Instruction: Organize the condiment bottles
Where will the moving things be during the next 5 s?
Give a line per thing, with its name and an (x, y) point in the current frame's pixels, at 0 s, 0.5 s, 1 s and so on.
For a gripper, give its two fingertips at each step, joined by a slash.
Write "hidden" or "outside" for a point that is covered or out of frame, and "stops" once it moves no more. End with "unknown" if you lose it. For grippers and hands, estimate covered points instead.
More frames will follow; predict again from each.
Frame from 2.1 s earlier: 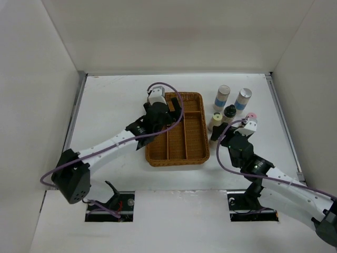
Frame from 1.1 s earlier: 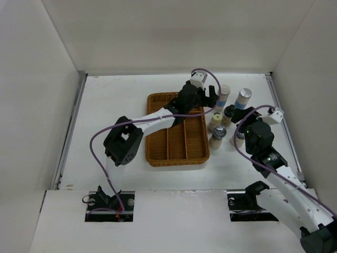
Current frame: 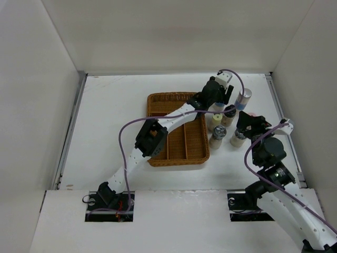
blue-label silver-lid shaker: (222, 98) (222, 98) (205, 81) (173, 88) (162, 99) stops
robot's left gripper: (220, 89)/(230, 94) (220, 88)/(229, 93) (202, 70)/(212, 73) (160, 76)/(172, 76) (150, 87)/(161, 86) (154, 94)/(166, 93) (150, 93)/(168, 92) (140, 90)/(159, 86) (133, 121)/(137, 120) (125, 133)/(137, 128) (125, 133)/(138, 127)
robot's right gripper: (241, 111)/(251, 118) (240, 111)/(250, 118) (240, 111)/(250, 117) (231, 111)/(242, 117) (223, 112)/(233, 116) (221, 112)/(232, 116) (220, 112)/(231, 117) (218, 117)/(221, 118) (207, 119)/(220, 121) (211, 129)/(230, 130) (212, 128)/(228, 130)

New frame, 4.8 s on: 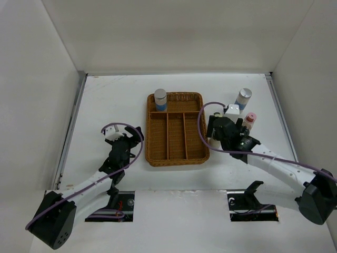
clear-top grinder jar: (217, 137) (217, 137) (198, 114) (182, 102) (176, 101) stops
blue-label silver-lid shaker: (242, 101) (242, 101) (242, 101) (242, 101) (242, 101) (242, 101) hidden (242, 101) (242, 101) hidden (195, 93)
robot's right gripper: (211, 127)/(229, 129) (214, 128)/(228, 130) (202, 105)/(216, 106) (176, 88)/(188, 88) (173, 94)/(185, 94) (172, 91)/(187, 91) (227, 80)/(237, 84) (240, 92)/(255, 98) (240, 93)/(251, 97) (238, 86)/(250, 90) (195, 84)/(207, 84)

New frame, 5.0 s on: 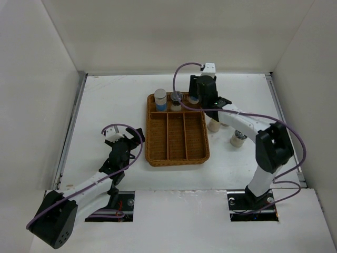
blue-label silver-lid shaker: (195, 93) (191, 99) stops
black-cap brown spice bottle: (229, 115) (229, 115) (229, 115) (229, 115) (229, 115) (229, 115) (229, 113) hidden (159, 120) stops
robot's right gripper: (193, 86)/(205, 86) (189, 92)/(200, 93) (186, 91)/(201, 92) (188, 85)/(204, 86) (225, 101)/(239, 105) (224, 108)/(238, 112) (229, 103)/(240, 107) (186, 100)/(199, 100) (155, 114)/(166, 111) (152, 118)/(166, 114) (191, 103)/(196, 103)

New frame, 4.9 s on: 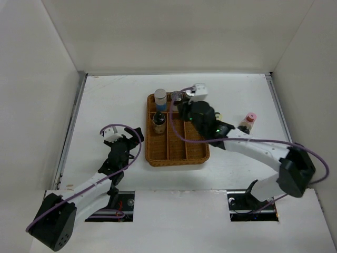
yellow-cap bottle: (215, 122) (215, 122) (214, 120) (187, 119) (176, 122) stops
black-cap pale spice bottle: (240, 136) (240, 136) (240, 136) (240, 136) hidden (240, 136) (240, 136) (240, 136) (231, 133) (205, 121) (193, 121)
robot's right gripper: (179, 105)/(184, 105) (211, 112)/(226, 115) (214, 114)/(223, 115) (179, 109)/(189, 108) (172, 117)/(184, 115) (200, 106)/(208, 106) (239, 118)/(255, 127) (236, 125)/(251, 133) (233, 126)/(245, 132) (198, 109)/(211, 111) (187, 116)/(200, 116)

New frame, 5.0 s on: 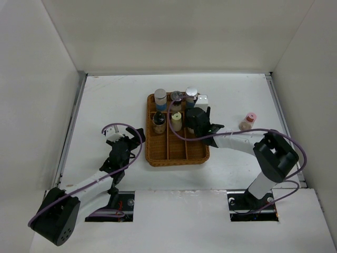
pink-cap bottle: (248, 122) (248, 122) (248, 122) hidden (221, 121) (191, 138) (177, 144) stops
robot's left gripper: (127, 136)/(141, 128) (127, 136)/(142, 129) (128, 137)/(142, 129) (128, 136)/(142, 129) (128, 136)/(142, 129) (128, 136)/(142, 129) (125, 136)/(139, 128) (122, 138)/(136, 129) (119, 133)/(134, 122) (121, 132)/(137, 122) (124, 132)/(140, 123)
robot's right gripper: (188, 117)/(200, 117) (195, 102)/(213, 104) (252, 102)/(267, 112) (247, 111)/(258, 118) (235, 110)/(244, 114) (188, 134)/(198, 131) (172, 137)/(181, 133) (167, 138)/(182, 130) (204, 116)/(221, 118) (210, 116)/(226, 121) (210, 115)/(226, 120)

